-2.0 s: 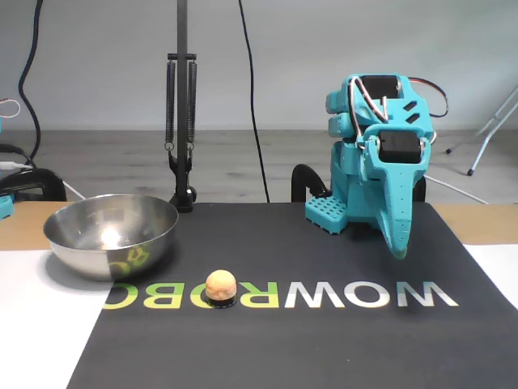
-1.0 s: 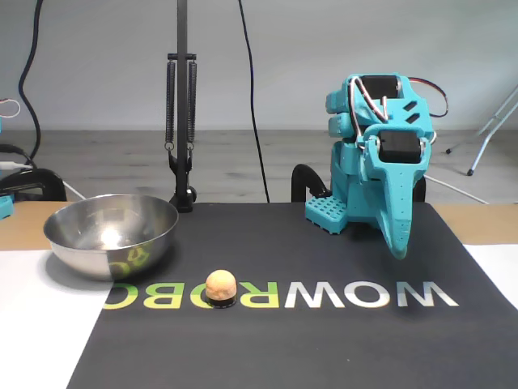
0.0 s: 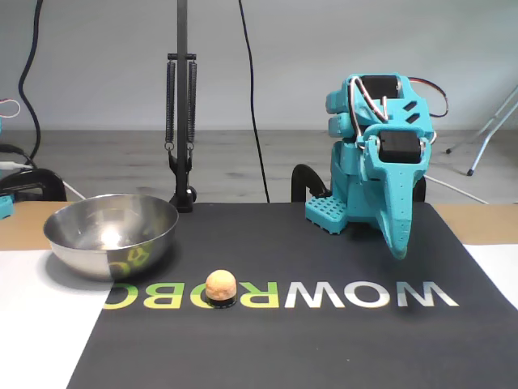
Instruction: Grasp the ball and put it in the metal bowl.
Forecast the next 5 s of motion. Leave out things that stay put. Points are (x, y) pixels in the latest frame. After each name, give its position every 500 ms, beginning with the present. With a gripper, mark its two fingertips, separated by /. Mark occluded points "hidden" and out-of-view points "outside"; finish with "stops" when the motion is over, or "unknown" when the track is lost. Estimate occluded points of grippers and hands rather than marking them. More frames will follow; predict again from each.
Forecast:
gripper: (398, 252)/(398, 252) (398, 252)/(398, 252) (398, 252)/(398, 252) (384, 248)/(385, 248) (377, 206)/(377, 206) (367, 209)/(367, 209) (327, 221)/(327, 221) (296, 234)/(296, 234) (253, 232)/(253, 232) (255, 217)/(255, 217) (244, 231)/(244, 231)

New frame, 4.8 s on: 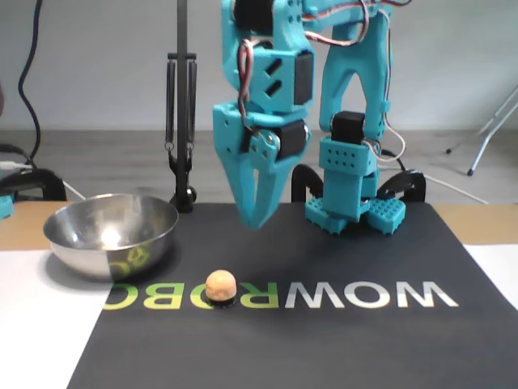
gripper: (253, 227)/(253, 227) (226, 236)/(226, 236) (223, 246)/(223, 246) (220, 245)/(220, 245) (211, 249)/(220, 255) (212, 263)/(226, 272) (213, 263)/(228, 272) (219, 266)/(235, 276) (221, 268)/(243, 280) (220, 267)/(242, 280) (220, 266)/(261, 289)

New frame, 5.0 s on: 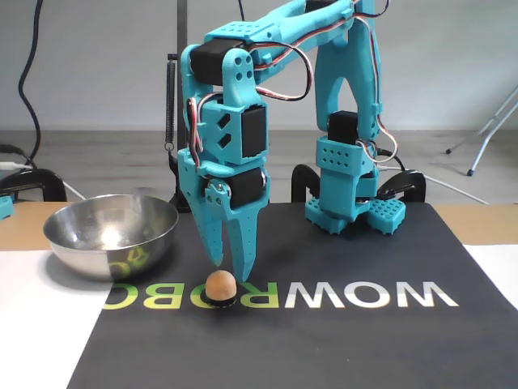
orange ball with black base: (221, 288) (221, 288) (220, 289) (220, 290) (220, 290) (220, 290) (220, 290) (219, 290) (214, 257) (209, 224) (194, 204)
gripper: (220, 266)/(261, 289) (218, 265)/(258, 289) (215, 281)/(254, 306) (215, 281)/(254, 306) (215, 288)/(254, 313) (214, 290)/(253, 316) (214, 290)/(248, 313) (214, 290)/(247, 312) (202, 277)/(234, 298) (207, 220)/(237, 237) (197, 210)/(222, 227)

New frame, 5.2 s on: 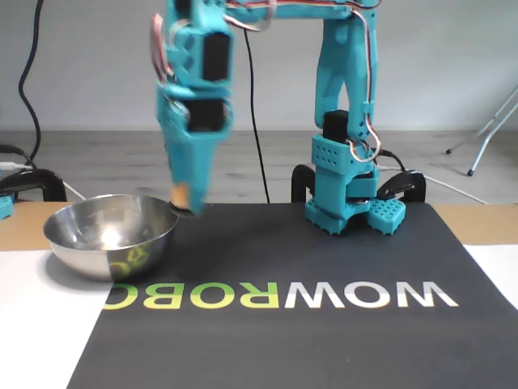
orange ball with black base: (185, 199) (172, 187) (148, 189) (136, 194) (128, 198) (122, 204) (126, 213) stops
gripper: (183, 201)/(204, 218) (168, 188)/(181, 205) (151, 194)/(157, 211) (140, 198)/(138, 216) (146, 204)/(117, 220) (130, 208)/(86, 214) (135, 219)/(92, 229) (135, 220)/(93, 230) (135, 220)/(93, 230) (135, 220)/(93, 230) (135, 219)/(88, 230)

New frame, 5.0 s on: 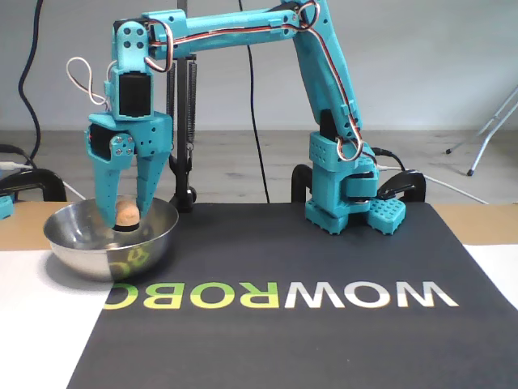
orange ball with black base: (127, 215) (127, 215) (127, 215) (127, 215) (123, 220) (106, 247) (117, 253) stops
gripper: (135, 219)/(88, 230) (135, 219)/(87, 230) (135, 219)/(87, 230) (135, 219)/(87, 230) (135, 219)/(87, 230) (135, 217)/(72, 231) (135, 217)/(72, 231) (135, 220)/(96, 229) (135, 218)/(133, 219) (144, 223)/(144, 223) (179, 204)/(179, 204)

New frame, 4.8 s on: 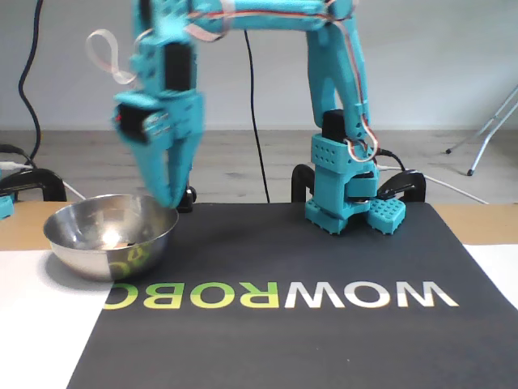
gripper: (165, 208)/(165, 208) (213, 203)/(213, 203) (312, 207)/(312, 207) (372, 211)/(372, 211) (415, 219)/(415, 219) (418, 215)/(418, 215) (414, 197)/(414, 197) (413, 224)/(413, 224) (404, 243)/(404, 243) (401, 250)/(401, 250) (401, 250)/(401, 250)

